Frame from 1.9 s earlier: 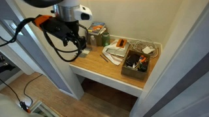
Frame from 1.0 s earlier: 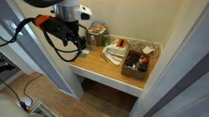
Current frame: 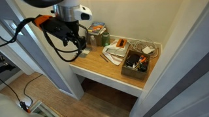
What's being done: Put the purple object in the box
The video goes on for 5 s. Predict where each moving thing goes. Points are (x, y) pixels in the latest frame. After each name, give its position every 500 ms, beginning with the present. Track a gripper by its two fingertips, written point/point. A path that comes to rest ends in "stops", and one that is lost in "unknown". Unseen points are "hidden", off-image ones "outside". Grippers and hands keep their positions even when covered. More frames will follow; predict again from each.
gripper: (80, 53)/(68, 46) (80, 52)/(66, 47) (82, 46)/(69, 45) (94, 45)/(84, 48) (99, 50)/(91, 55) (100, 51)/(91, 55) (99, 55)/(91, 59) (102, 56)/(96, 60) (103, 56)/(98, 59) (104, 57)/(100, 59) (104, 57)/(101, 59)

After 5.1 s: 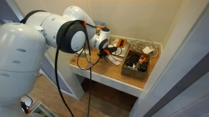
purple pen: (104, 58) (104, 58) (104, 58) (105, 56) (107, 54) (120, 48) (127, 47) (130, 50) (130, 56) (127, 56) (127, 57)
gripper: (104, 57)/(101, 58) (103, 57)/(103, 57) (105, 57)/(102, 59) (104, 58)/(103, 58) (105, 55)/(105, 55) (119, 45)/(118, 46) (127, 46)/(126, 46) (131, 48)/(130, 49) (132, 56)/(131, 56) (129, 57)/(128, 57) (129, 57)/(128, 57)

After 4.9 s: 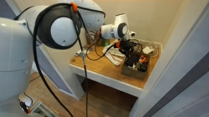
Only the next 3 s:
purple pen: (127, 57) (127, 59) (128, 61) stops
gripper: (129, 57)/(128, 57) (129, 57)/(128, 57) (129, 59)/(128, 59) (132, 60)/(131, 60) (132, 57)/(131, 57) (133, 55)/(130, 55) (137, 48)/(129, 49)

